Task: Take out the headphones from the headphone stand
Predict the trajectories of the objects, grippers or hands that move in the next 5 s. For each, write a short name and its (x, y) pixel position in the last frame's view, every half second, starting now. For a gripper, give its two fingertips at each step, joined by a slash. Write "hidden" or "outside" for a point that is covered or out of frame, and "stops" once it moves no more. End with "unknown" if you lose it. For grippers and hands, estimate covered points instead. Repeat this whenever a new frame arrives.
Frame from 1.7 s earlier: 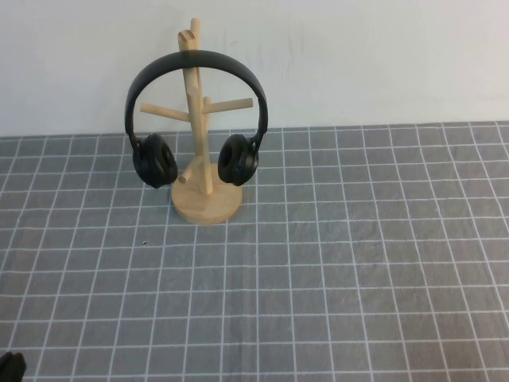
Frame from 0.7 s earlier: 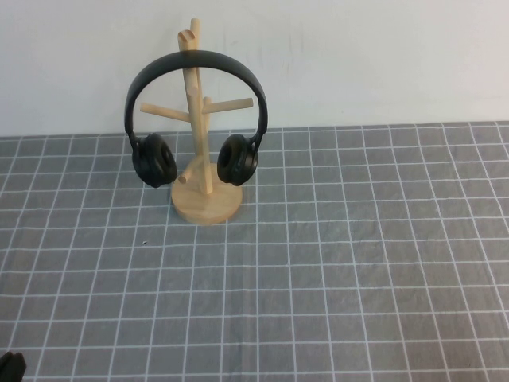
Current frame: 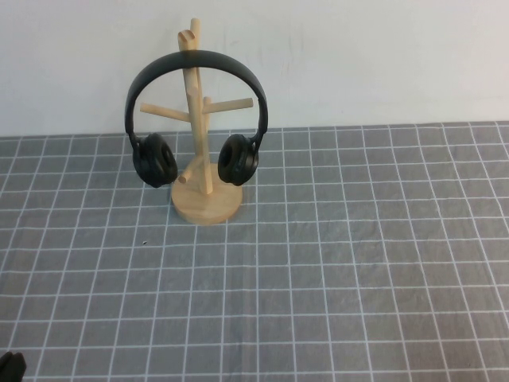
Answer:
black headphones: (196, 119) (196, 119) (195, 119) (194, 119) (195, 119) (196, 119) (194, 119) (200, 118) (195, 121) (197, 123) (205, 141)
robot's left gripper: (10, 369)/(10, 369) (10, 369)/(10, 369) (0, 341)/(1, 341) (8, 334)/(8, 334) (41, 268)/(41, 268) (89, 101)/(89, 101) (150, 56)/(163, 76) (153, 49)/(169, 74) (154, 49)/(170, 74) (161, 61)/(164, 66) (144, 16)/(147, 20)

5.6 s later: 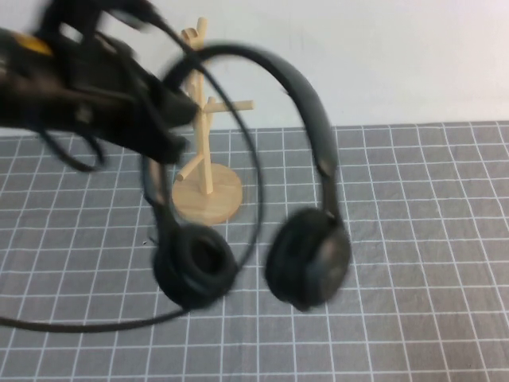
black headphones: (246, 180) (290, 272) (301, 275) (293, 280) (286, 284) stops
robot's left gripper: (190, 113)/(193, 115) (238, 238)/(240, 240) (254, 235)/(256, 236) (238, 240)/(240, 242) (233, 233)/(246, 243) (239, 199)/(241, 200) (211, 194)/(211, 194) (141, 289)/(141, 289) (112, 292)/(112, 292) outside outside

